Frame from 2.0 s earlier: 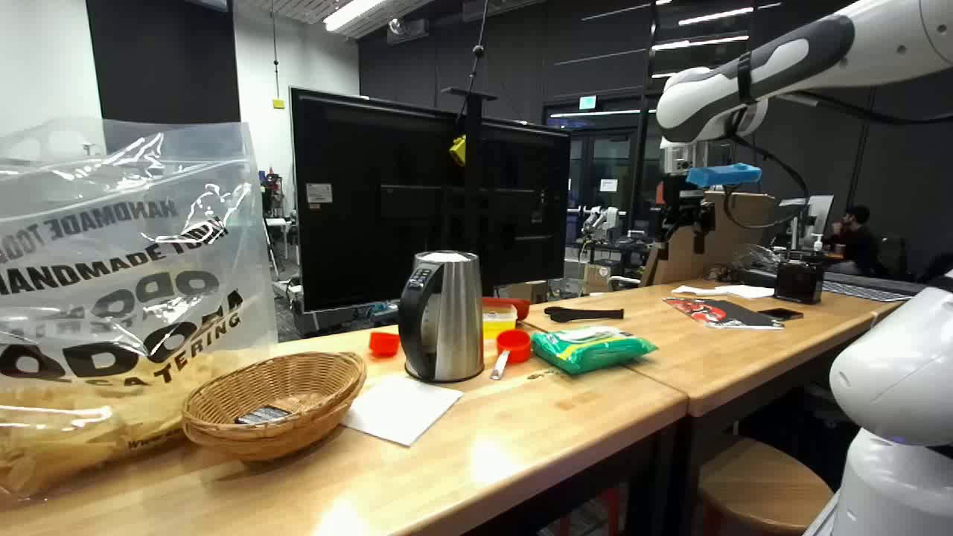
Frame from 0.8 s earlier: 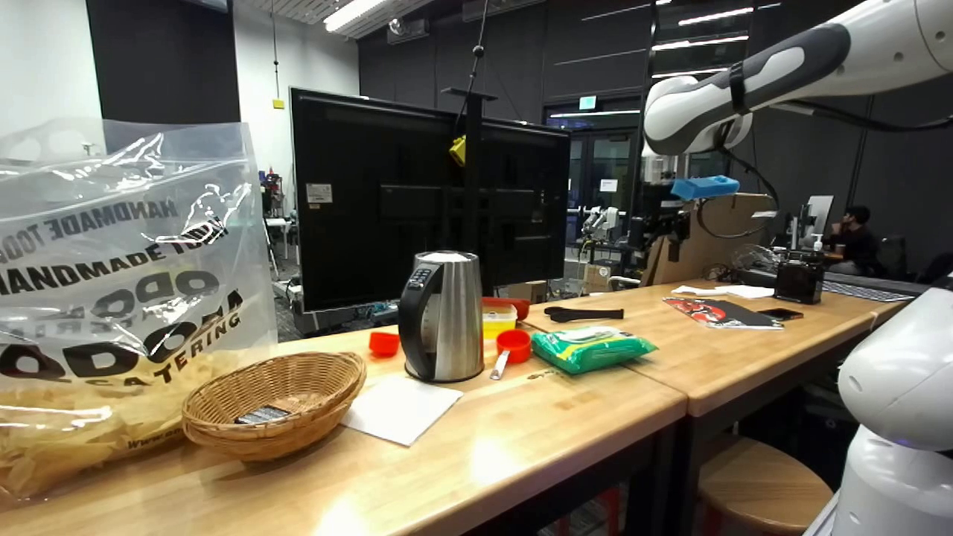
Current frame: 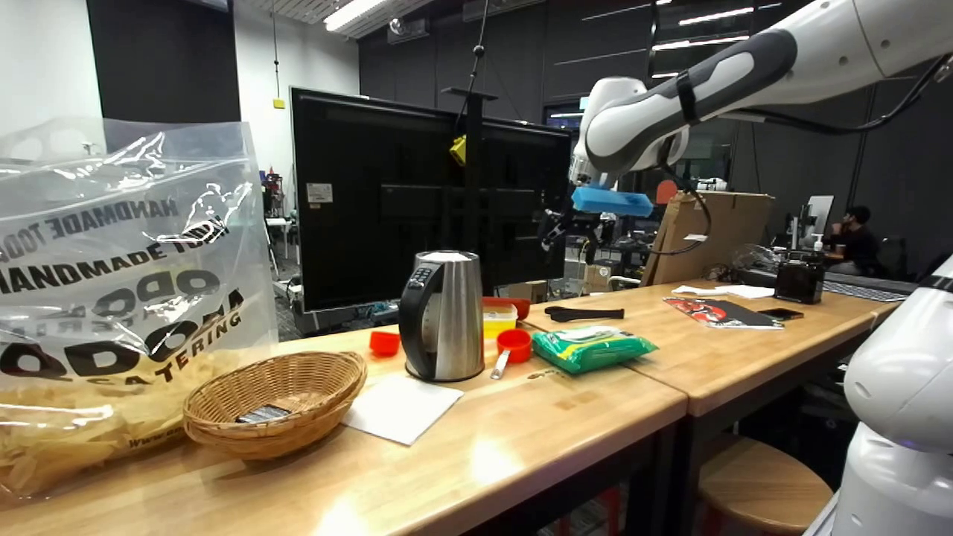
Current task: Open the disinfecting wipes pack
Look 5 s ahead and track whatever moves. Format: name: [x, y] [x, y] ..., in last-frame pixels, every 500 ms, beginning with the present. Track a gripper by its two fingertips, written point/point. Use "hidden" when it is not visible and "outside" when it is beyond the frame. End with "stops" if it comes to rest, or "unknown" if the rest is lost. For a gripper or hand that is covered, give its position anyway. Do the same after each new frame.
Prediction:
gripper: [586, 262]/[548, 260] [578, 258]/[537, 249] [592, 272]/[551, 261] [580, 295]/[547, 279] [569, 305]/[538, 289] [579, 306]/[546, 291] [603, 316]/[568, 302] [627, 330]/[589, 313] [626, 332]/[590, 312] [612, 325]/[580, 301] [612, 327]/[581, 302]

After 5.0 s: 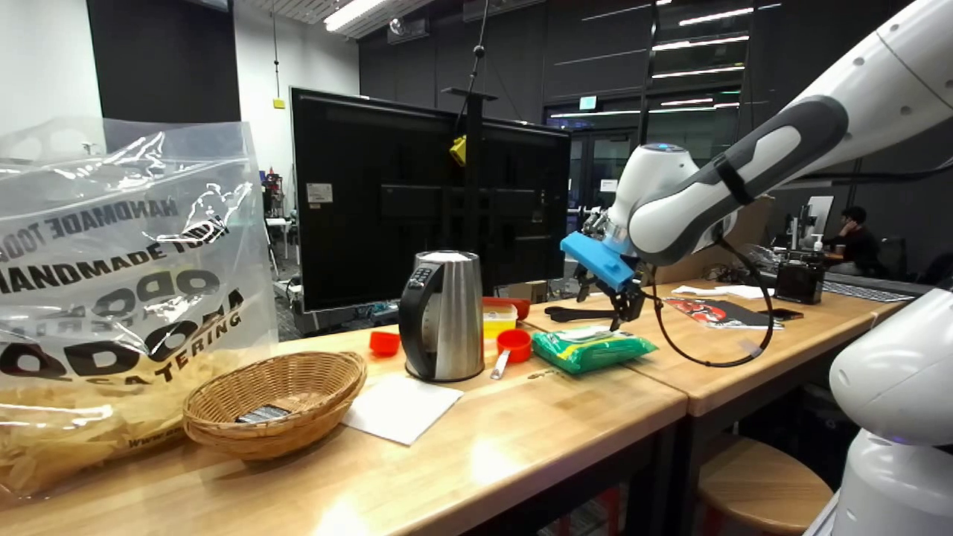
gripper: [612, 327]/[581, 302] [615, 327]/[584, 301] [619, 331]/[588, 306] [620, 334]/[588, 309] [614, 331]/[583, 307] [609, 331]/[578, 306] [606, 332]/[576, 307] [603, 331]/[574, 306] [601, 330]/[573, 306] [595, 315]/[568, 290] [584, 296]/[558, 272]

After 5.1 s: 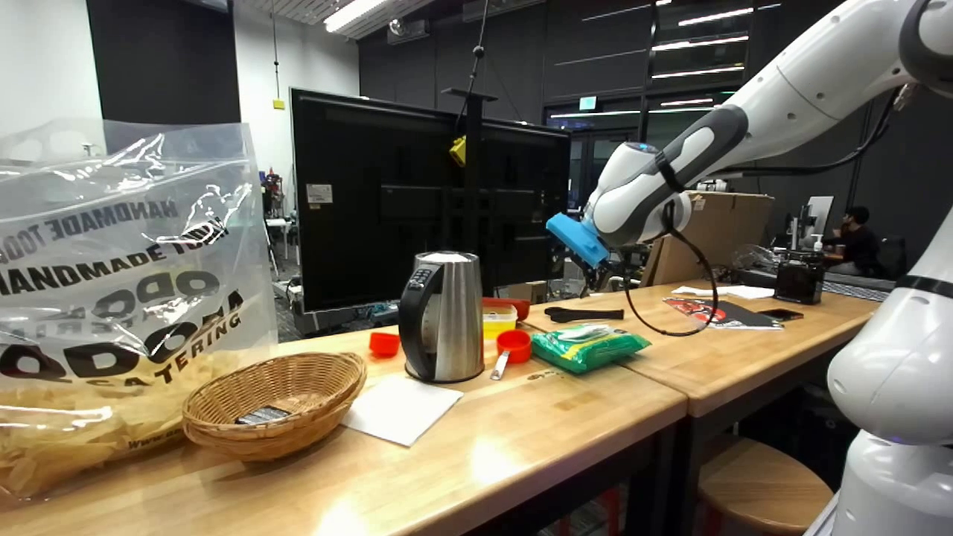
gripper: [582, 295]/[556, 271] [575, 295]/[549, 274] [587, 305]/[558, 286] [599, 306]/[566, 290] [603, 326]/[569, 310] [610, 336]/[575, 320] [608, 337]/[574, 320] [606, 336]/[573, 318] [605, 333]/[573, 314] stops

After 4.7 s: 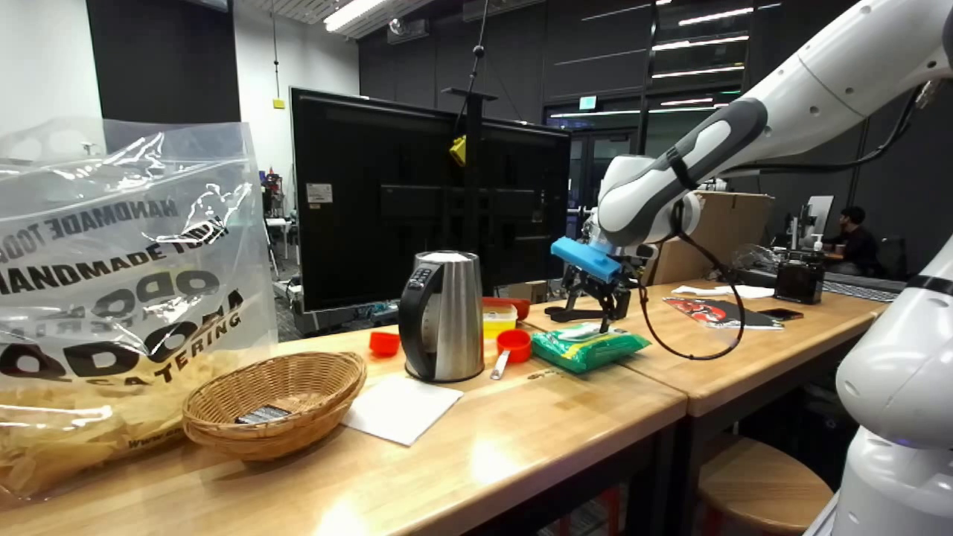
gripper: [602, 330]/[570, 310] [601, 332]/[570, 311] [600, 333]/[570, 311] [595, 335]/[567, 312] [594, 333]/[566, 310] [593, 327]/[566, 304] [592, 324]/[565, 301] [592, 325]/[564, 303] [592, 327]/[563, 305] [589, 323]/[561, 301] [584, 318]/[561, 293]

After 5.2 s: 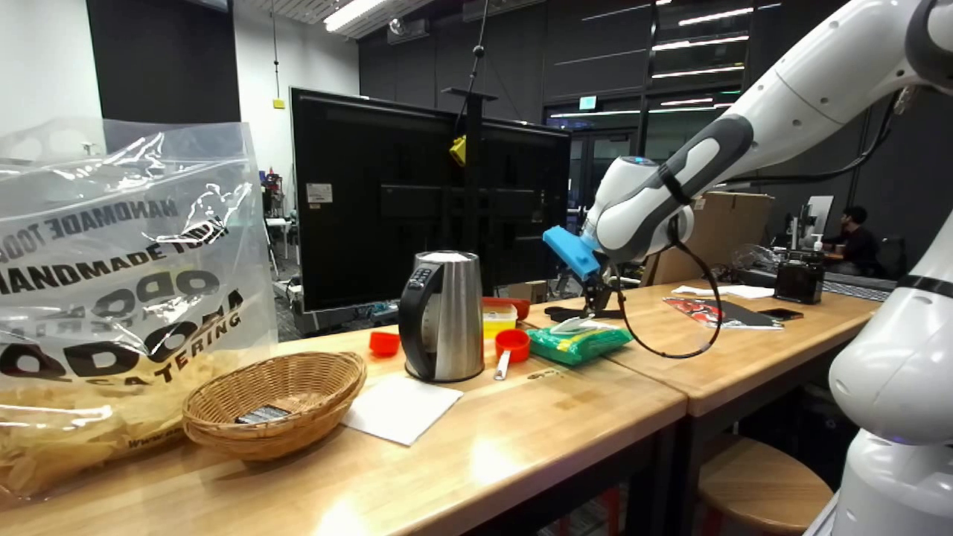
gripper: [582, 315]/[560, 290] [580, 308]/[560, 282] [576, 303]/[559, 276] [573, 302]/[556, 274] [571, 300]/[556, 272] [568, 298]/[552, 270] [559, 294]/[539, 267] [563, 299]/[537, 274] [580, 306]/[545, 285] [603, 314]/[560, 299] [606, 315]/[561, 301]

